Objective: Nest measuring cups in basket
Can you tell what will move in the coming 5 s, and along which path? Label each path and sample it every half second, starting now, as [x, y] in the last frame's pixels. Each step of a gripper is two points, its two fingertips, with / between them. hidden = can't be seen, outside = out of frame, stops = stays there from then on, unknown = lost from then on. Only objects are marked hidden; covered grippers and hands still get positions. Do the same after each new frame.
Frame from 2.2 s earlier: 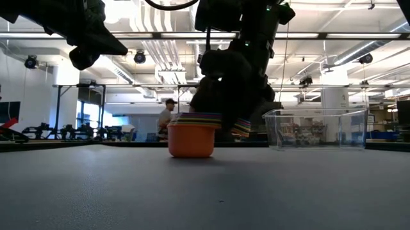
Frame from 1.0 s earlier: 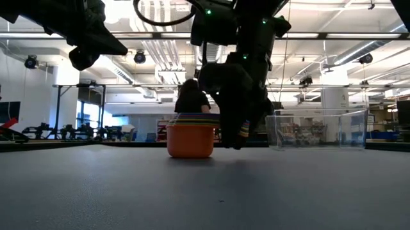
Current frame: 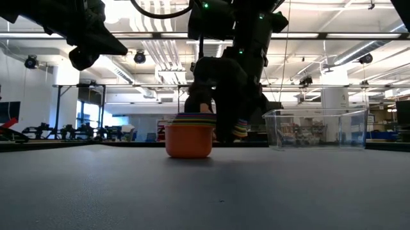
nested colorful measuring cups: [196, 134] [195, 128] [194, 120] [199, 101] [226, 77] [264, 75] [289, 96] [297, 120] [301, 131] [302, 134] [302, 134]
robot's left gripper: [126, 52]/[126, 52] [126, 52]/[126, 52] [126, 52]/[126, 52] [126, 52]/[126, 52] [126, 53]/[126, 53] [126, 53]/[126, 53] [126, 53]/[126, 53] [126, 54]/[126, 54] [126, 55]/[126, 55] [125, 60]/[125, 60] [116, 26]/[116, 26]
robot's right gripper: [216, 153]/[223, 154] [217, 153]/[223, 154] [214, 140]/[220, 142] [210, 114]/[215, 117] [236, 84]/[240, 87] [279, 85]/[281, 87] [306, 103]/[308, 104] [312, 125]/[314, 126] [317, 142]/[319, 142] [302, 110]/[306, 111] [287, 63]/[293, 66]

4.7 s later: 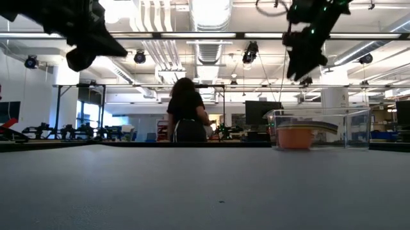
robot's left gripper: [126, 56]/[126, 56] [100, 16]/[100, 16] [69, 5]/[69, 5] [85, 16]/[85, 16] [103, 34]/[103, 34] [103, 31]/[103, 31] [104, 35]/[104, 35] [105, 42]/[105, 42] [106, 47]/[106, 47] stops
robot's right gripper: [289, 88]/[295, 90] [293, 63]/[298, 66] [318, 51]/[319, 52] [354, 49]/[354, 49] [354, 81]/[354, 81] [353, 86]/[353, 86] [346, 91]/[346, 91] [319, 92]/[319, 92] [318, 104]/[318, 104] [320, 85]/[320, 85] [319, 103]/[319, 103]

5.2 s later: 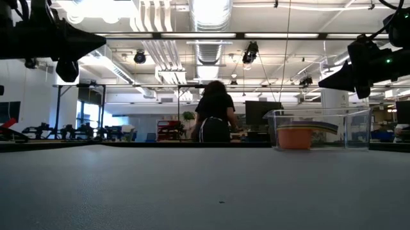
robot's left gripper: [105, 40]/[105, 40] [106, 52]/[106, 52] [106, 60]/[106, 60] stops
robot's right gripper: [319, 103]/[319, 103] [319, 108]/[319, 108] [319, 111]/[319, 111] stops

